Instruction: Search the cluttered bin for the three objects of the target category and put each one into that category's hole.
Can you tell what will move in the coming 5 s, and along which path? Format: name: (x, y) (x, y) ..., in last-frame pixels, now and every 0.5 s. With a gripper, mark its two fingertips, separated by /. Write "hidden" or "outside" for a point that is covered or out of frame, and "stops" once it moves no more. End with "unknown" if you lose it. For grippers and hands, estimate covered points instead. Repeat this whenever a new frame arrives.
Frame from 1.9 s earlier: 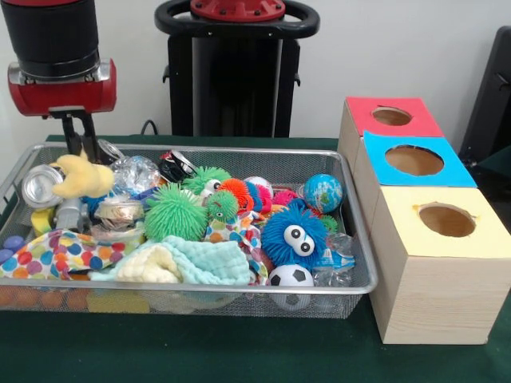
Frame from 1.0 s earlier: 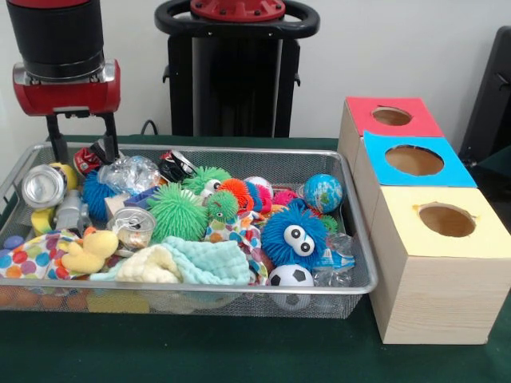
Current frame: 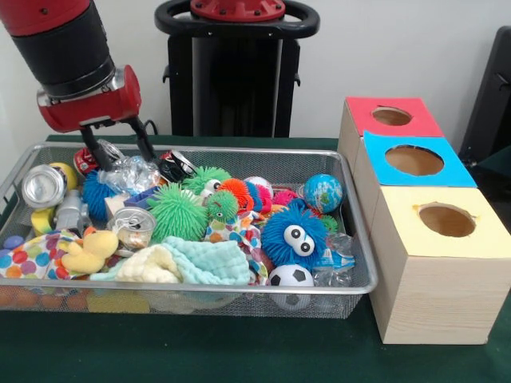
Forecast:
gripper: (138, 163)/(106, 170) (151, 154)/(121, 164) (172, 151)/(142, 162) (195, 157)/(166, 168) (218, 169)/(191, 181) (231, 180)/(206, 192) (232, 182)/(207, 194) (231, 182)/(207, 194) (221, 196)/(221, 196) (223, 199)/(223, 199) (235, 193)/(210, 205)

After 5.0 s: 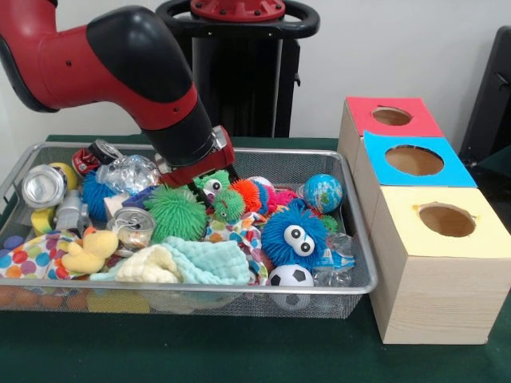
yellow plush duck: (89, 252) (89, 252) (77, 259) (69, 263) stops
polka-dot cloth: (237, 243) (237, 245) (234, 254) (233, 257) (233, 257) (235, 256) (237, 255) (229, 235) (217, 217) (212, 221) (207, 214)
green spiky ball: (175, 215) (175, 216) (162, 225) (155, 230) (157, 229) (163, 226) (166, 222) (167, 217) stops
silver crushed can: (131, 229) (131, 229) (117, 239) (111, 244) (112, 244) (117, 243) stops
multicolored spiky caterpillar toy: (246, 198) (246, 199) (239, 215) (238, 222) (239, 221) (241, 218) (244, 217) (248, 212) (246, 212) stops
gripper: (235, 193)/(210, 205) (234, 198)/(209, 209) (220, 219)/(194, 231) (218, 228)/(190, 239) (218, 228)/(191, 240) (205, 234)/(205, 234) (208, 232)/(208, 232) (233, 196)/(233, 196) (201, 160)/(201, 160) (182, 172)/(182, 172) (190, 166)/(190, 166)

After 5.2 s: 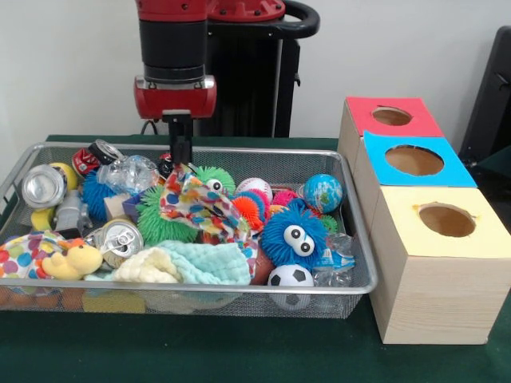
polka-dot cloth: (204, 211) (186, 186) (178, 178) (176, 177) (176, 176) (177, 176) (179, 174) stops
gripper: (179, 163)/(179, 163) (152, 153)/(152, 153) (140, 151)/(140, 151) (153, 154)/(125, 152) (143, 151)/(115, 149) (151, 150)/(124, 150) (170, 149)/(143, 150) (176, 150)/(148, 151) stops

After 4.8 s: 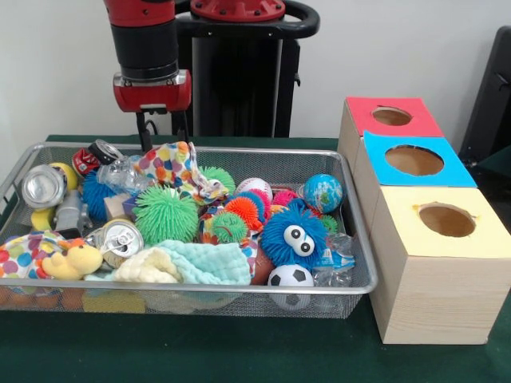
polka-dot cloth: (178, 171) (181, 171) (181, 172) (177, 174) (176, 177) (176, 177) (180, 178) (179, 177) (166, 181) (145, 182) (134, 183)
gripper: (178, 150)/(151, 151) (183, 148)/(154, 149) (183, 149)/(155, 149) (164, 147)/(135, 146) (145, 154)/(115, 150) (135, 162)/(104, 157) (148, 181)/(120, 179) (149, 187)/(121, 185) (133, 188)/(106, 185) (108, 189)/(80, 186) (103, 195)/(76, 194)

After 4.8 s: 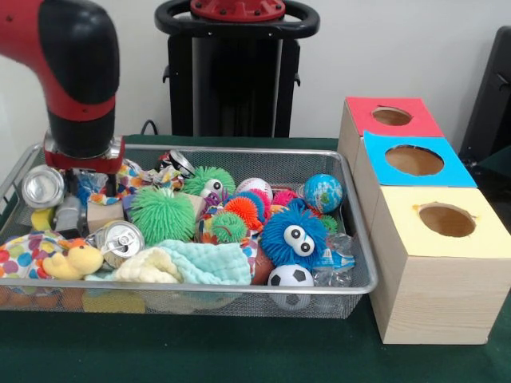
polka-dot cloth: (134, 183) (135, 183) (136, 183) (137, 185) (138, 186) (141, 187) (149, 205) (198, 226) (276, 226) (317, 184) (294, 192)
gripper: (103, 195)/(75, 193) (106, 196)/(78, 196) (108, 197)/(81, 198) (101, 199)/(100, 199) (104, 202)/(104, 202) (111, 202)/(111, 202) (119, 218)/(119, 218) (150, 231)/(150, 231) (234, 196)/(234, 196) (302, 145)/(302, 145) (264, 171)/(264, 171)

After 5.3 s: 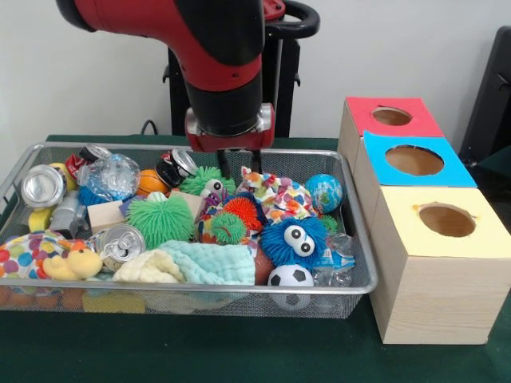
polka-dot cloth: (277, 196) (276, 195) (276, 193) (277, 183) stops
green spiky ball: (160, 221) (160, 221) (160, 221) (160, 221) (159, 220) (151, 219) (143, 219) (137, 218) stops
gripper: (241, 176)/(233, 177) (235, 172)/(205, 173) (221, 171)/(190, 171) (198, 189)/(168, 187) (185, 215)/(156, 212) (177, 218)/(149, 216) (165, 220)/(137, 217) (156, 213)/(130, 210) (147, 214)/(146, 214) (144, 212)/(144, 212) (152, 206)/(147, 205)

